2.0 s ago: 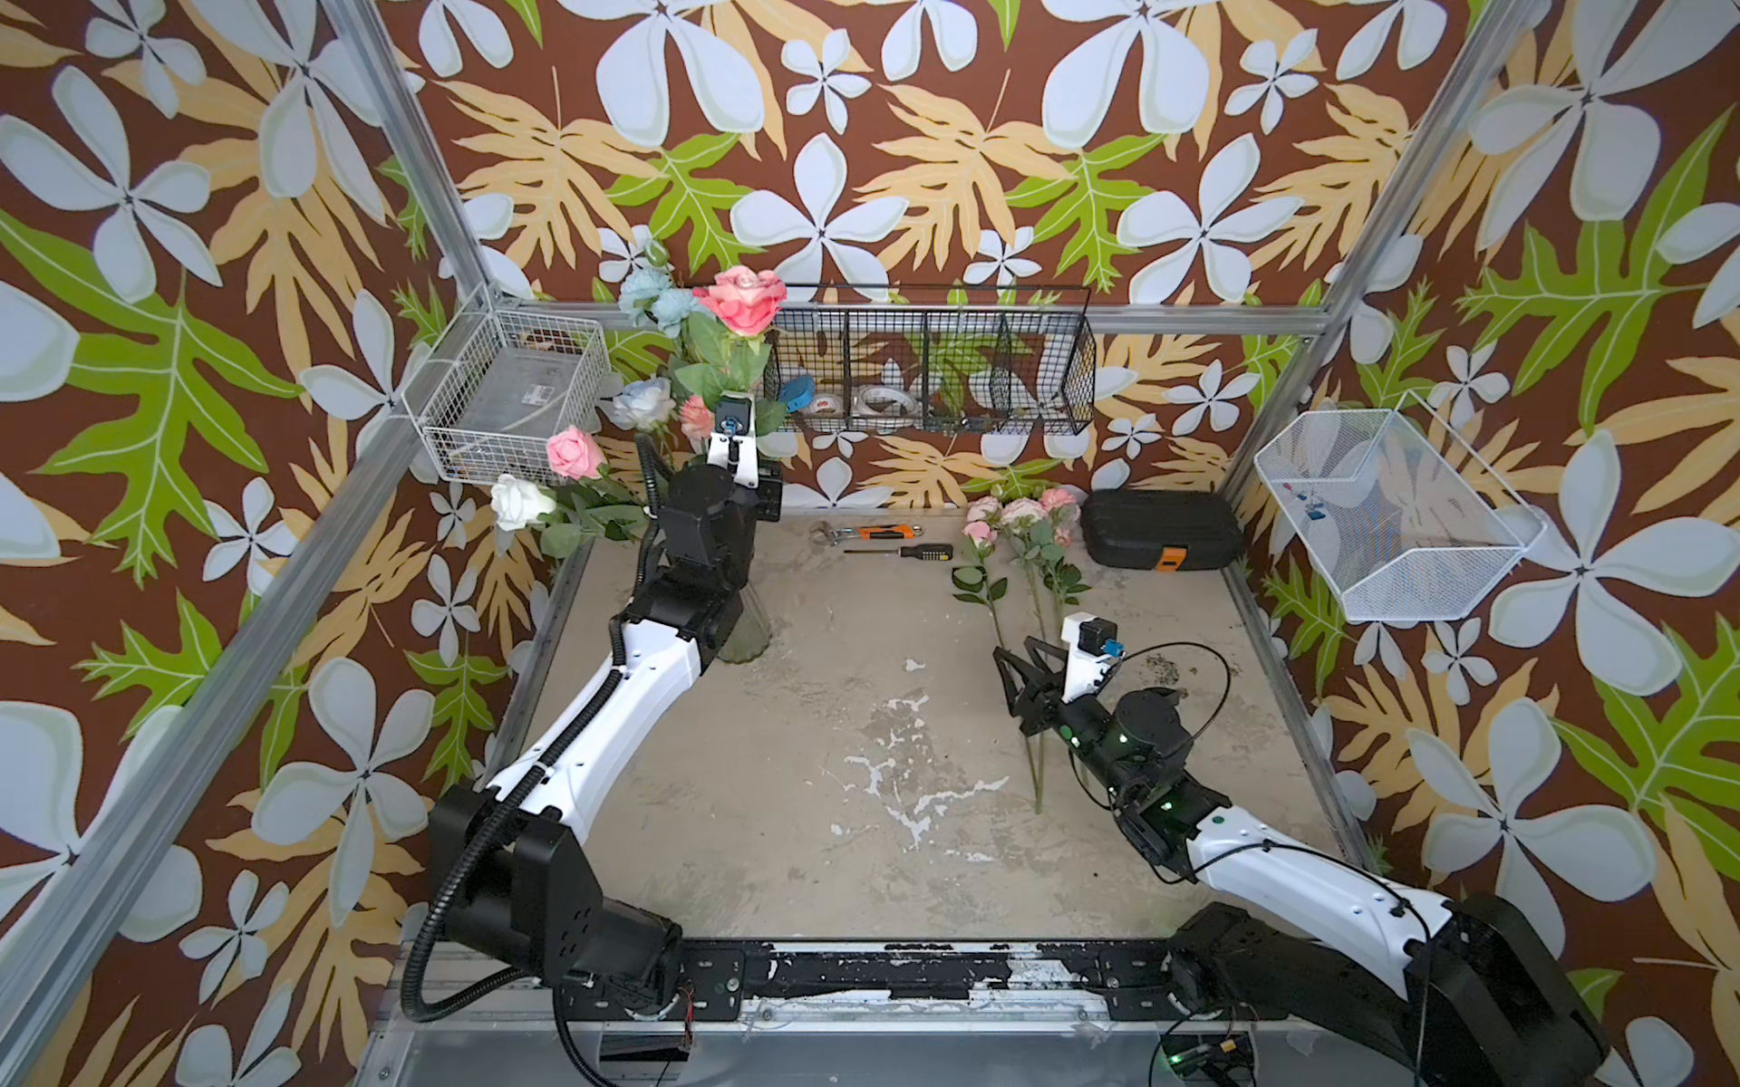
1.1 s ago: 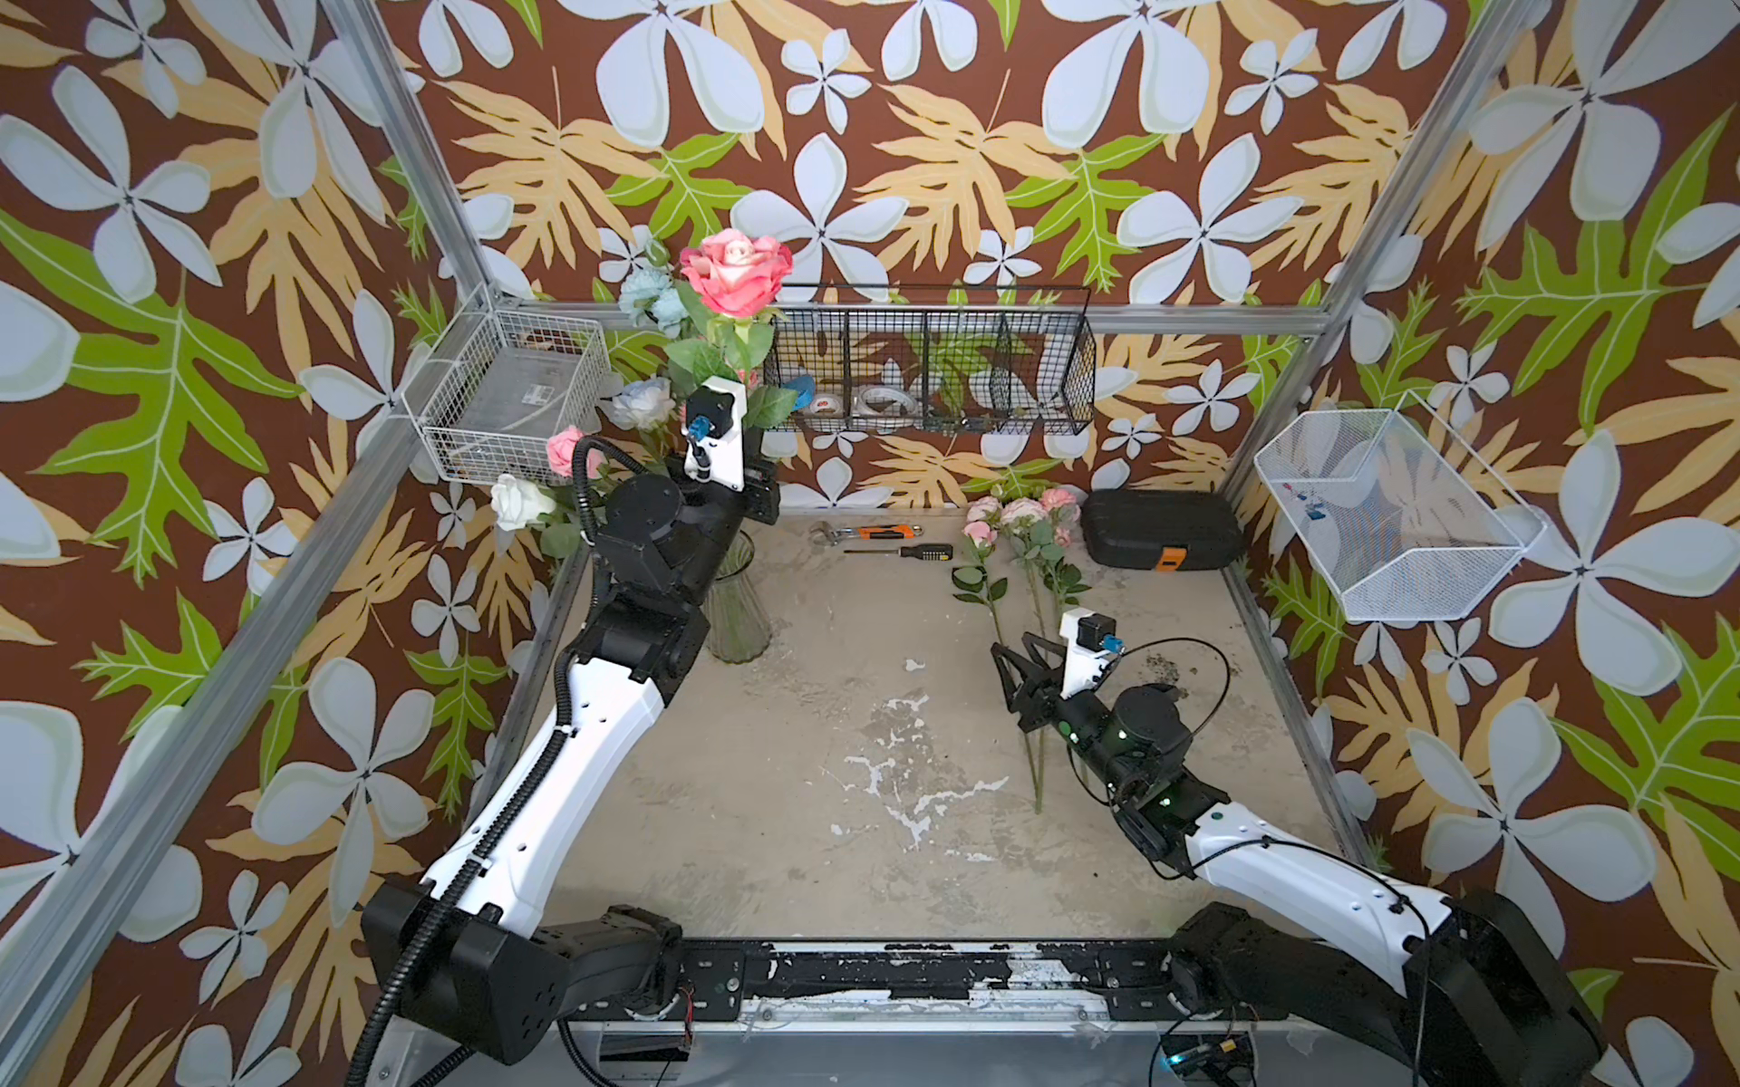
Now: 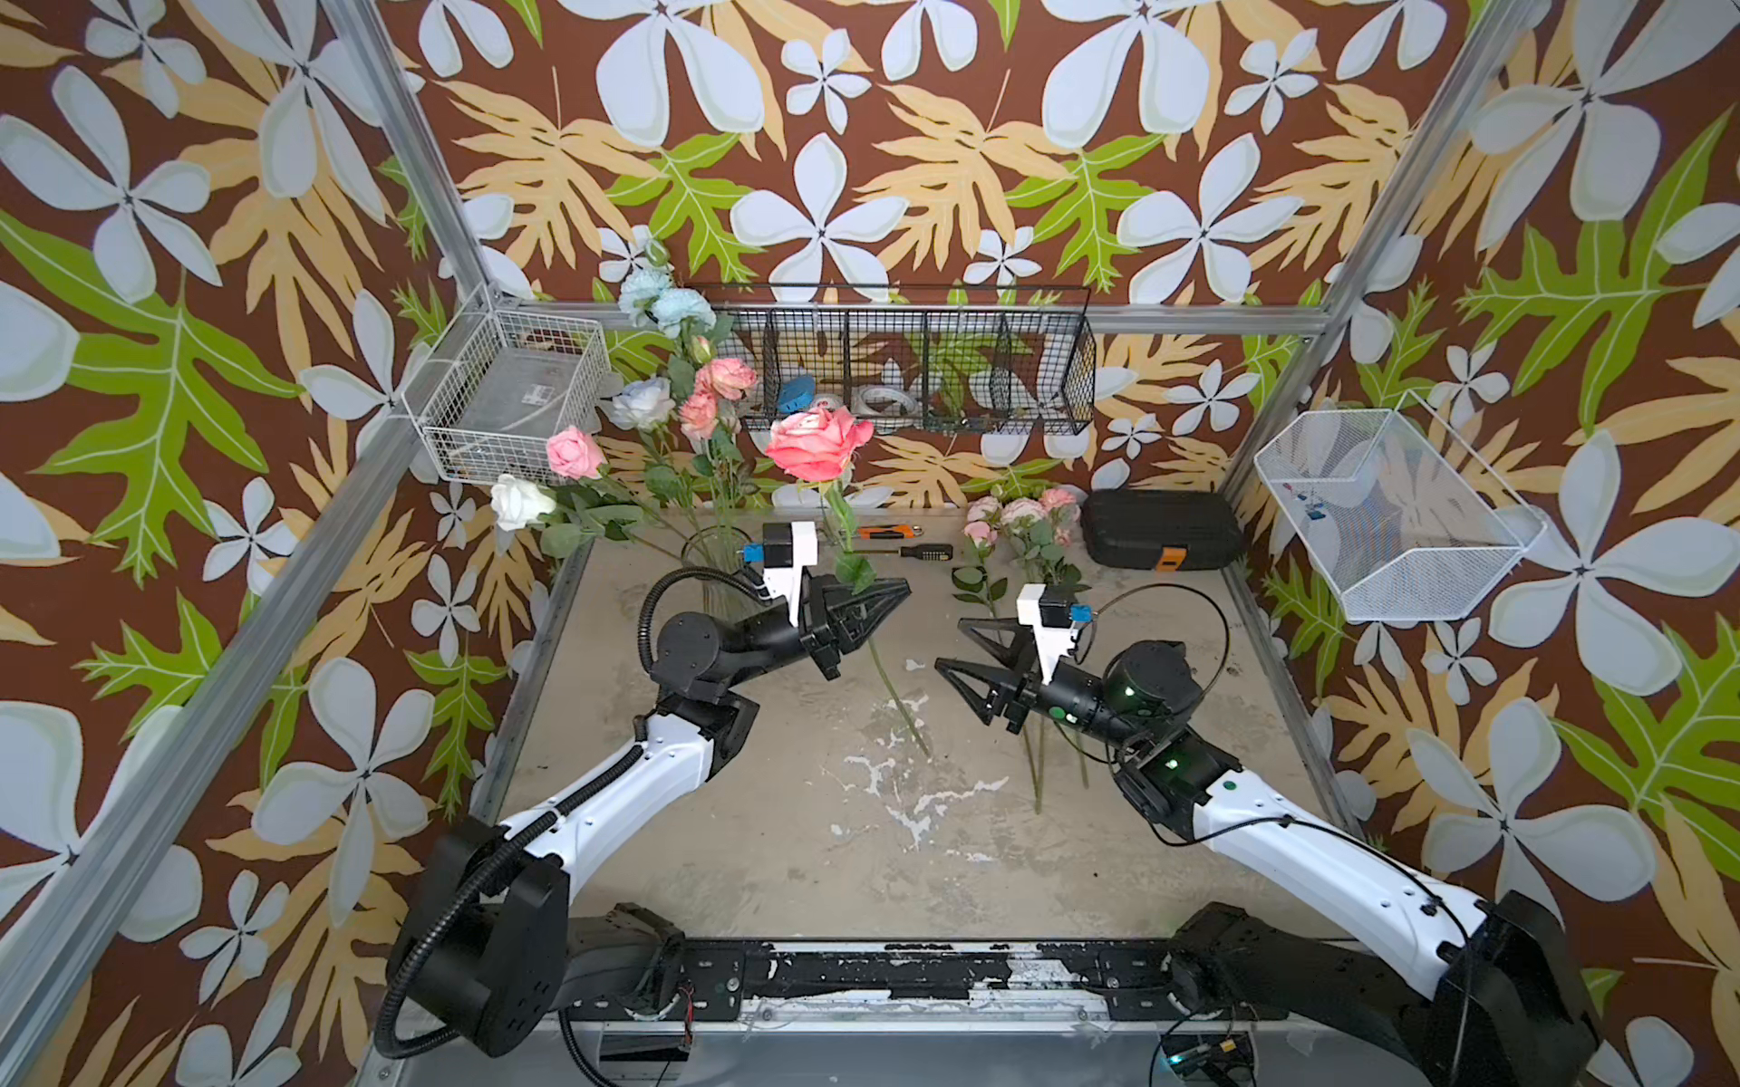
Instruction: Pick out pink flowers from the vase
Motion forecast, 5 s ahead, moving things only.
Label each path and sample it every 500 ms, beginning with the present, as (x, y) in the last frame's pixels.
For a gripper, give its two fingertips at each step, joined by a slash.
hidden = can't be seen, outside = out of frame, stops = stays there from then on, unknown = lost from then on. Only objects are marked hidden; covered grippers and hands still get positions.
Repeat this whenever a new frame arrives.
coral pink rose: (845, 530) (868, 548) (875, 556) (875, 557) (876, 558) (880, 552) (943, 524) (970, 580) (985, 603) stops
robot's left gripper: (907, 585)/(908, 589) (932, 610)/(932, 614) (934, 613)/(934, 617) (930, 613)/(931, 617) (929, 615)/(930, 619) (924, 605)/(928, 621) (871, 611)/(903, 675) (787, 650)/(846, 683) (778, 653)/(839, 682) stops
robot's right gripper: (937, 661)/(959, 625) (901, 667)/(918, 625) (874, 654)/(891, 613) (916, 705)/(940, 642) (857, 677)/(868, 646) (865, 656)/(866, 652) (918, 621)/(920, 619) (960, 641)/(964, 641) (976, 654)/(979, 654) (964, 641)/(967, 641) (975, 639)/(978, 639)

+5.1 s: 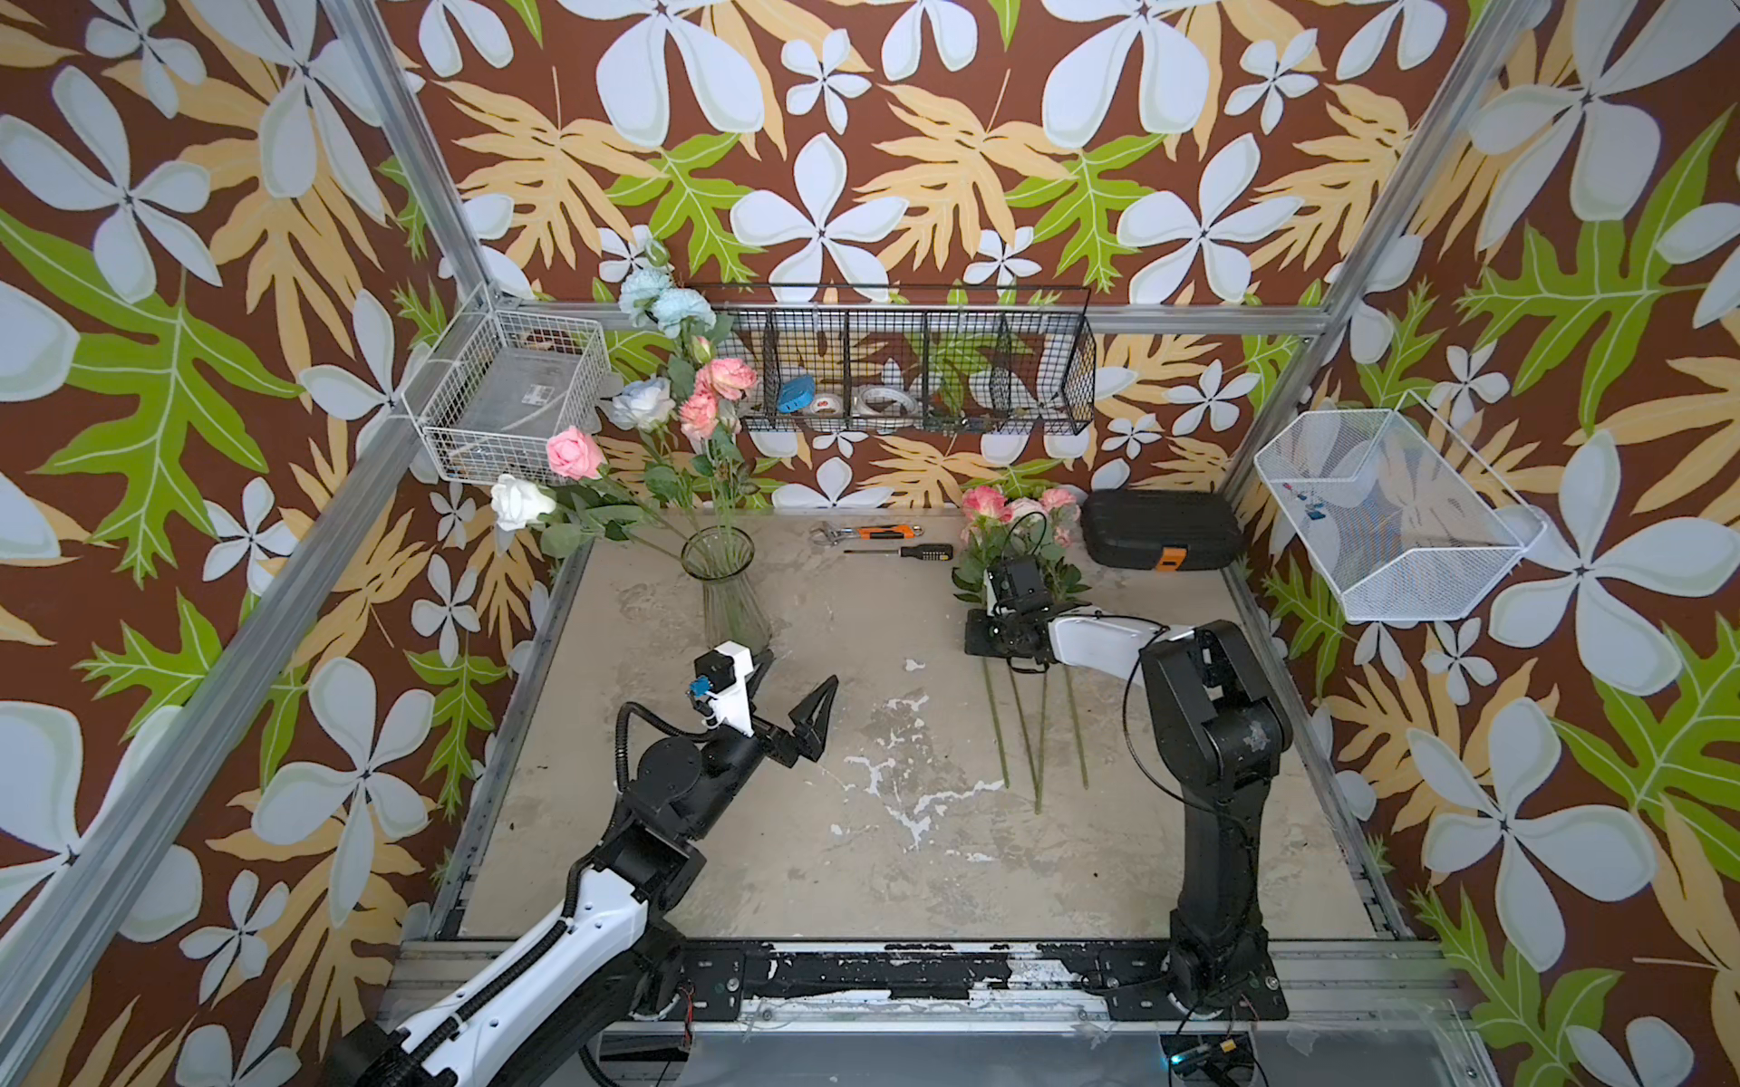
robot's left gripper: (772, 653)/(834, 679) (768, 653)/(831, 678) (767, 653)/(830, 677) (768, 654)/(831, 678) (768, 654)/(831, 678) (769, 655)/(832, 679) (772, 654)/(834, 678) (773, 652)/(835, 677) (755, 624)/(819, 636) (734, 540)/(804, 535) (715, 506)/(771, 502)
robot's right gripper: (976, 638)/(979, 638) (999, 639)/(1002, 639) (997, 635)/(1000, 635) (981, 643)/(985, 643) (977, 646)/(988, 646) (980, 644)/(993, 644) (973, 637)/(984, 638) (991, 630)/(994, 630) (966, 593)/(1001, 597) (973, 597)/(1009, 595) (981, 594)/(1018, 589)

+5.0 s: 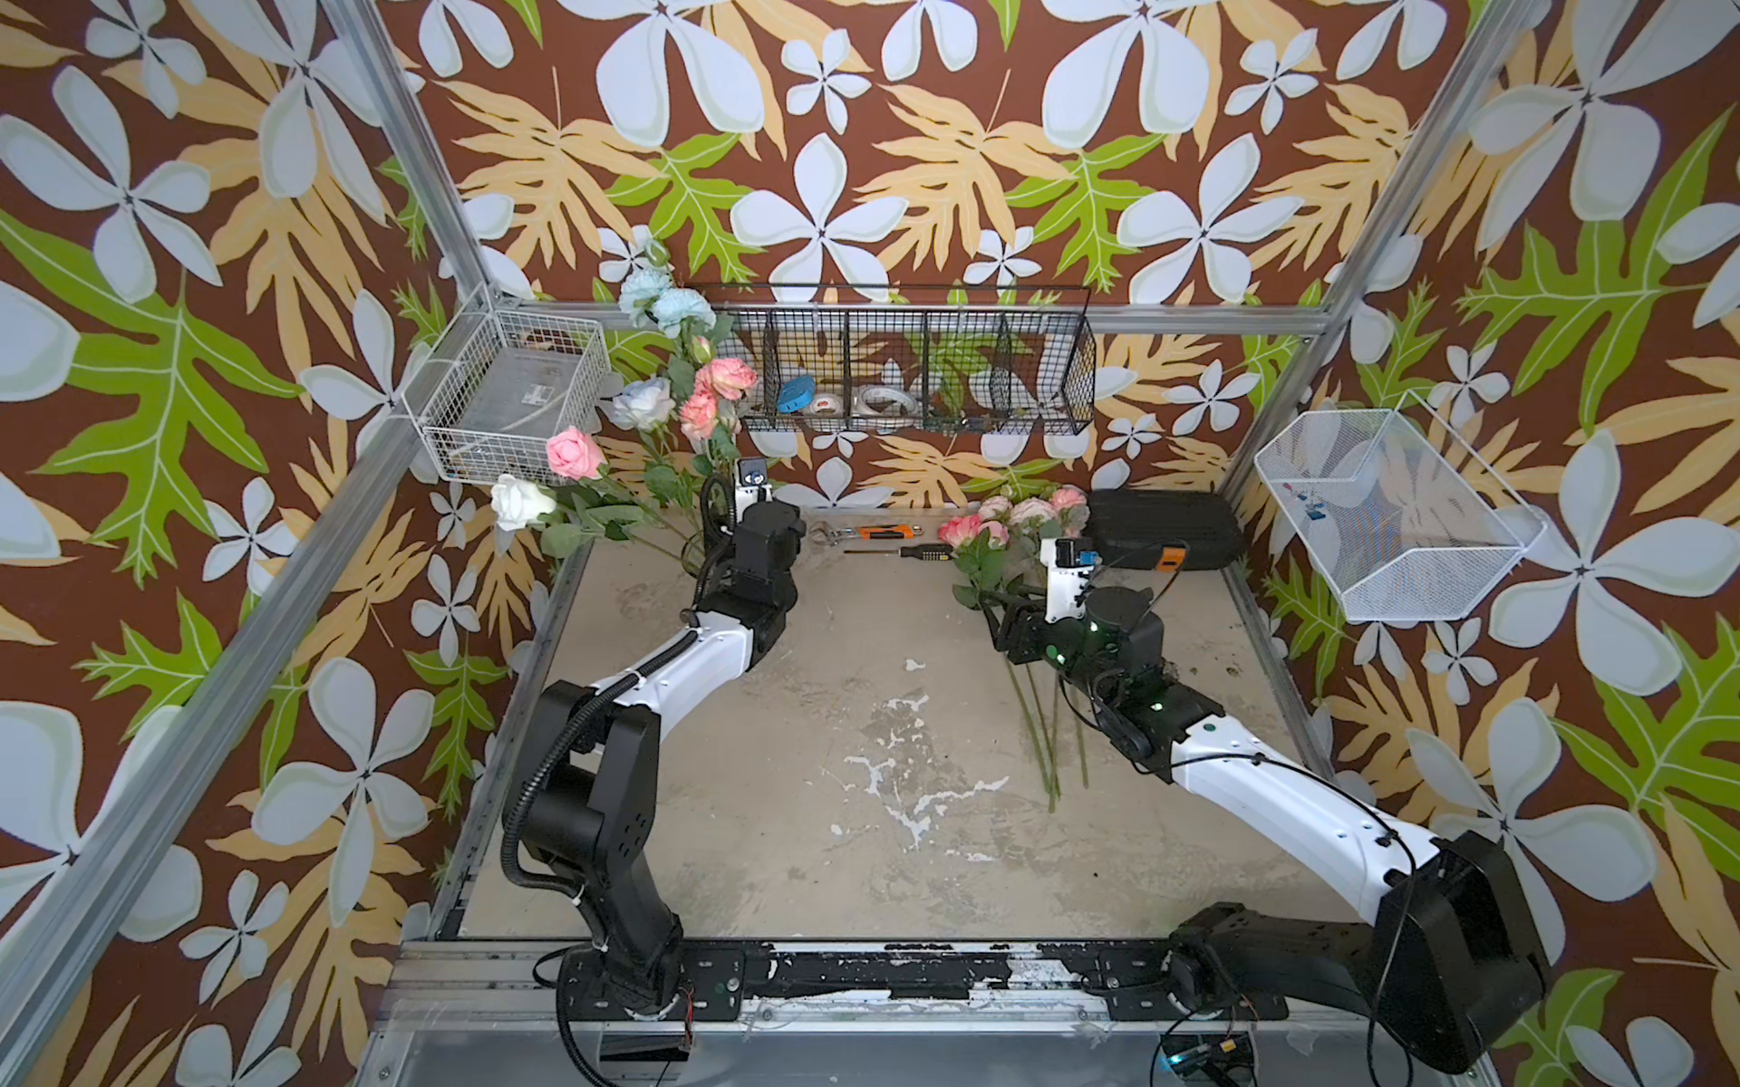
peach-pink double-bloom flower: (715, 448) (723, 443) (729, 451) (731, 438) (741, 399) (783, 438) (829, 505) (860, 502) (913, 486) (1043, 535) (1102, 584)
robot's left gripper: (717, 507)/(773, 503) (722, 499)/(749, 498) (724, 506)/(731, 505) (729, 499)/(737, 499) (741, 448)/(750, 450) (800, 458)/(808, 463) (900, 577)/(902, 585) (920, 591)/(922, 598) (877, 561)/(915, 626) (805, 637)/(860, 676) (807, 662)/(859, 690)
robot's right gripper: (981, 594)/(1018, 589) (984, 594)/(1020, 588) (978, 594)/(1014, 588) (972, 594)/(1007, 587) (962, 589)/(995, 580) (952, 588)/(980, 573) (934, 626)/(955, 586) (890, 624)/(895, 607) (912, 600)/(915, 596) (1068, 592)/(1072, 593) (1103, 630)/(1107, 630)

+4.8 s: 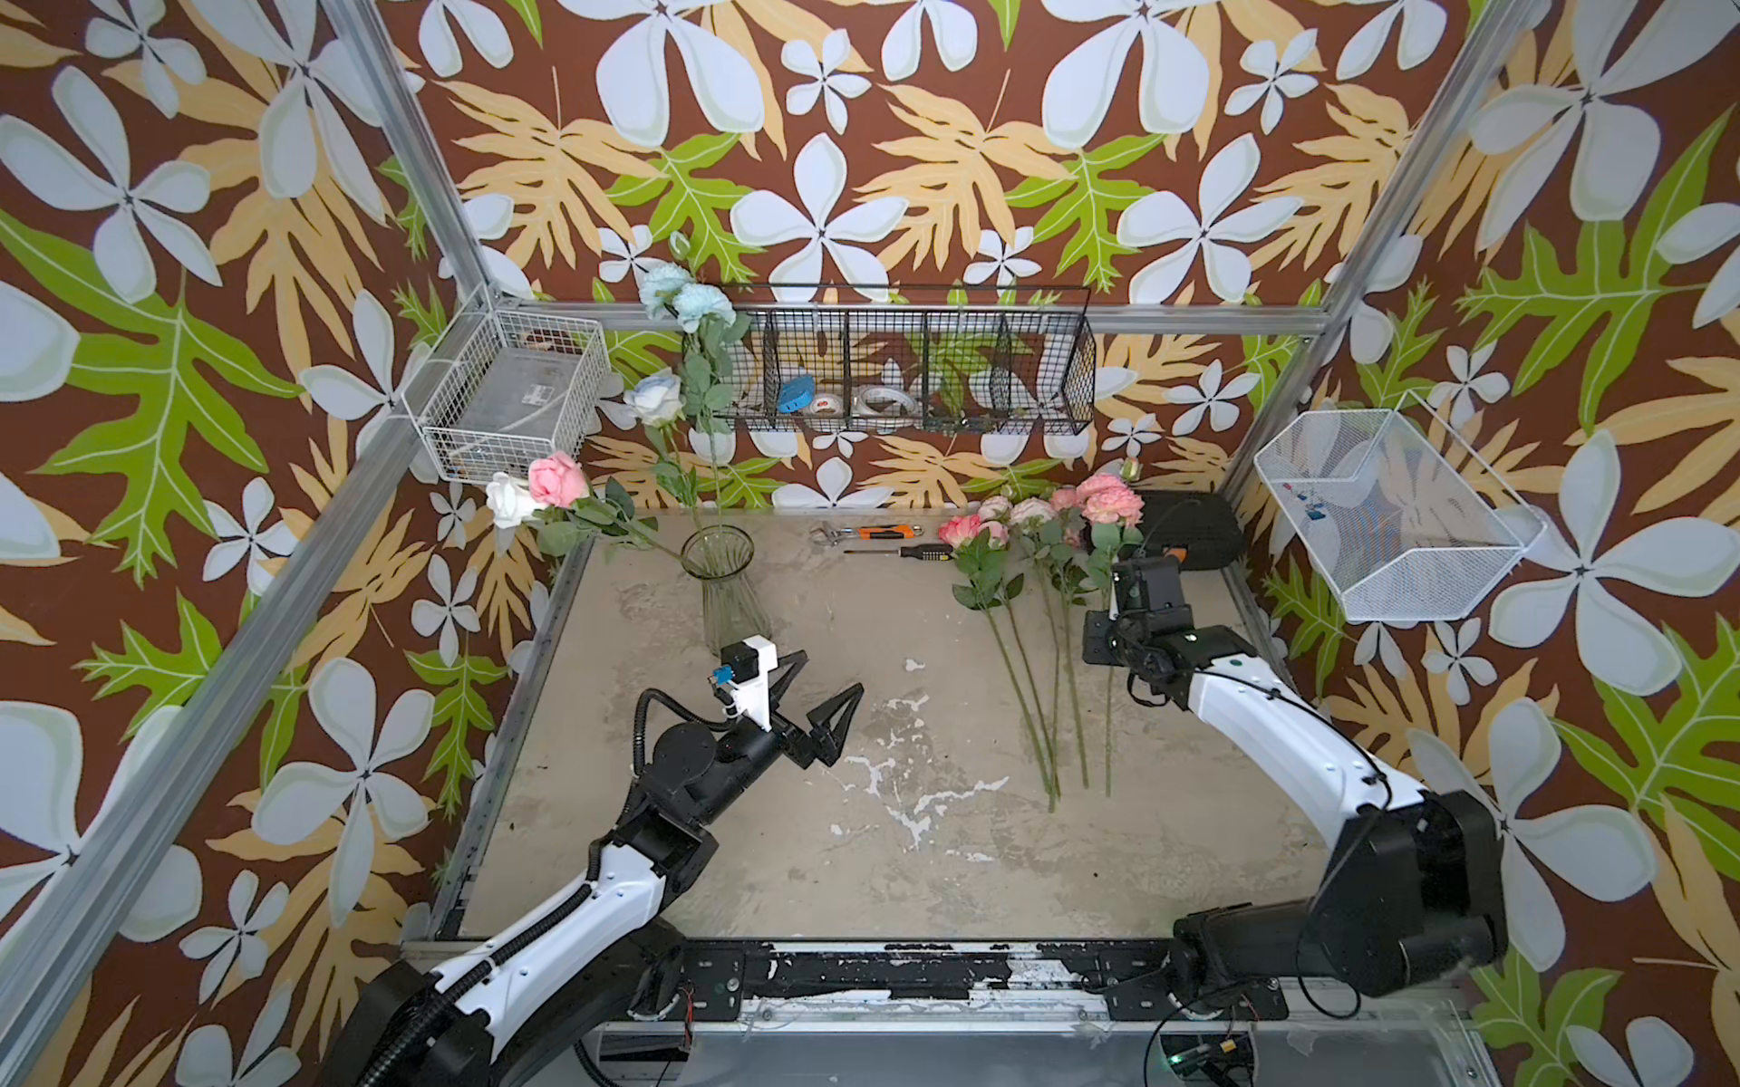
peach-pink double-bloom flower: (1106, 579) (1095, 594) (1087, 608) stops
light pink rose: (620, 522) (620, 522) (620, 522) (620, 522) (620, 522) (620, 522) (620, 522) (634, 518) (652, 509) (651, 480) (645, 432)
robot's left gripper: (806, 655)/(860, 688) (796, 658)/(849, 687) (781, 655)/(838, 679) (732, 638)/(797, 643) (640, 632)/(710, 611) (644, 581)/(712, 564) (642, 557)/(691, 543) (658, 540)/(682, 534) (666, 534)/(676, 532) (668, 510)/(674, 509) (671, 450)/(677, 450)
robot's right gripper: (1104, 630)/(1109, 630) (1099, 633)/(1103, 632) (1086, 631)/(1109, 630) (1066, 584)/(1103, 588) (1003, 629)/(1033, 624) (995, 646)/(1024, 637) (994, 648)/(1024, 638) (991, 648)/(1021, 638) (989, 648)/(1018, 638) (987, 646)/(1015, 636) (984, 632)/(1014, 621)

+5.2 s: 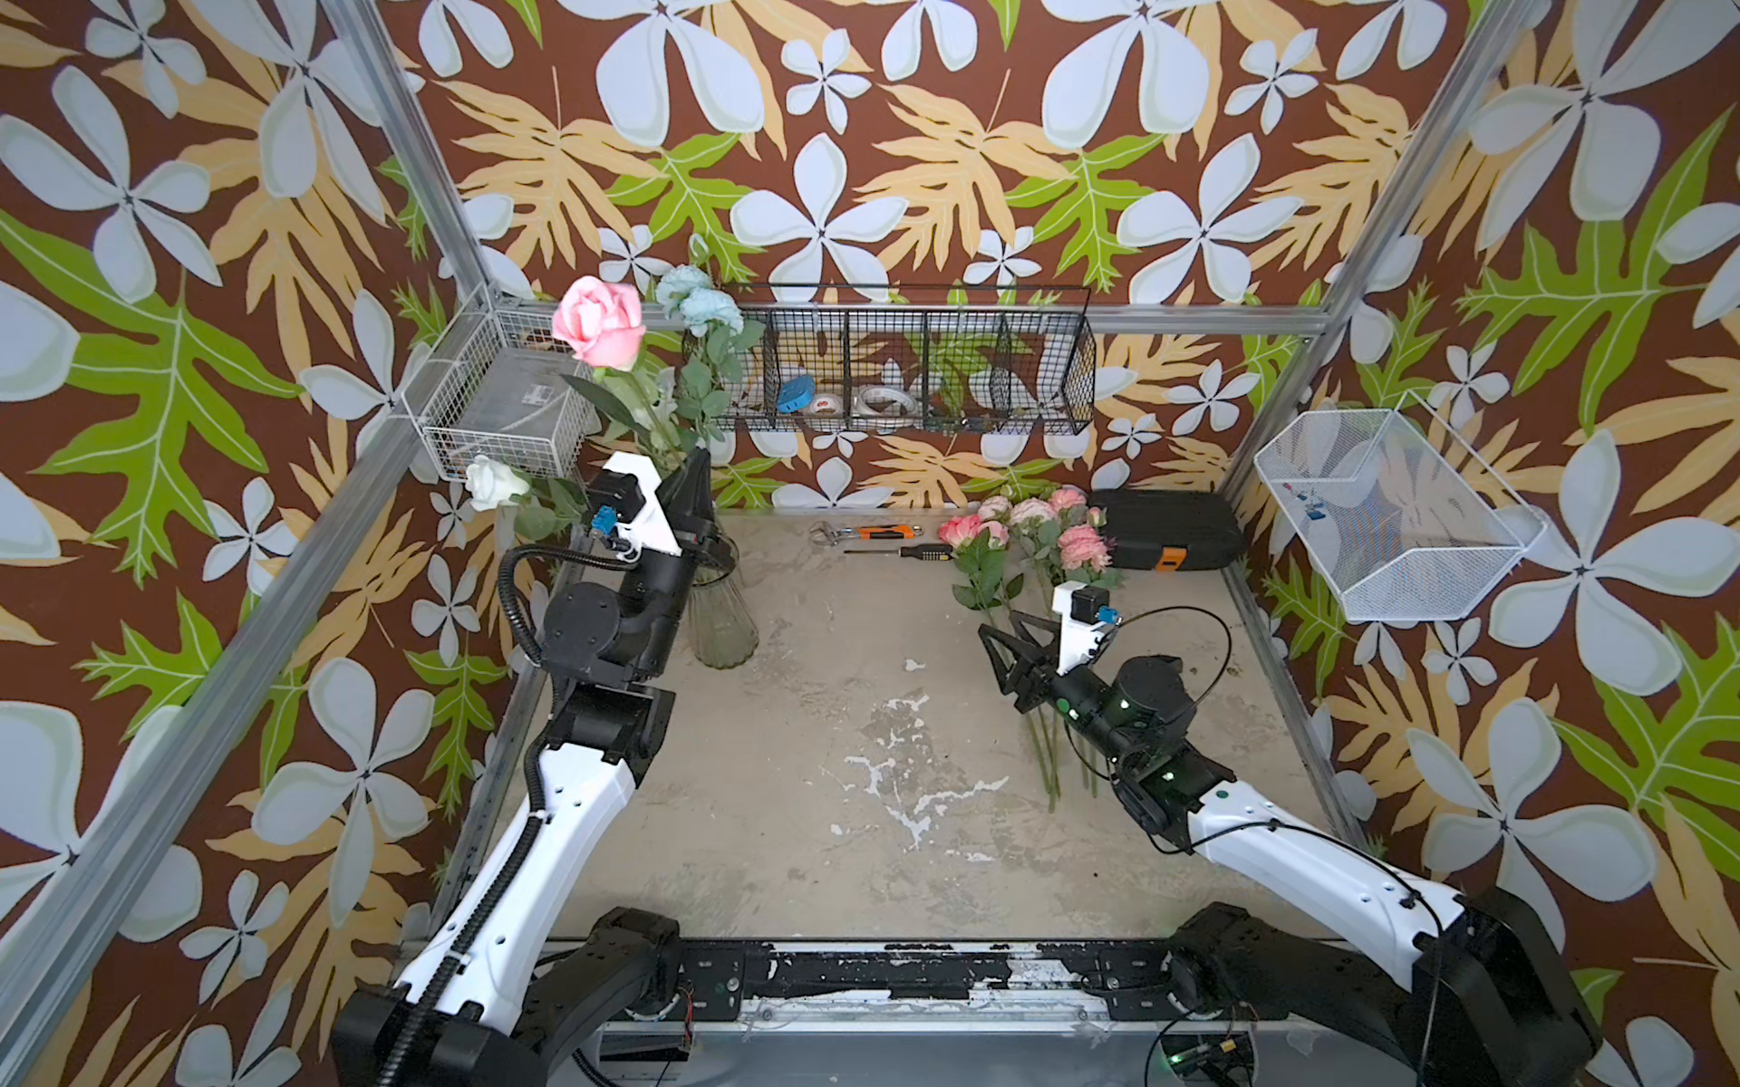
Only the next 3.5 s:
light pink rose: (644, 416) (794, 508) (856, 541) (867, 527) (1025, 524) (1062, 593) (1055, 604) (1049, 611)
robot's left gripper: (699, 451)/(705, 452) (845, 562)/(848, 565) (908, 613)/(909, 618) (872, 587)/(905, 649) (768, 645)/(826, 676) (754, 660)/(819, 681) (689, 659)/(767, 661) (600, 656)/(678, 628)
robot's right gripper: (981, 627)/(1010, 615) (963, 651)/(986, 616) (870, 702)/(880, 653) (877, 649)/(879, 645) (1011, 618)/(1014, 617) (1050, 654)/(1053, 654) (1031, 646)/(1060, 645) (1105, 614)/(1167, 626)

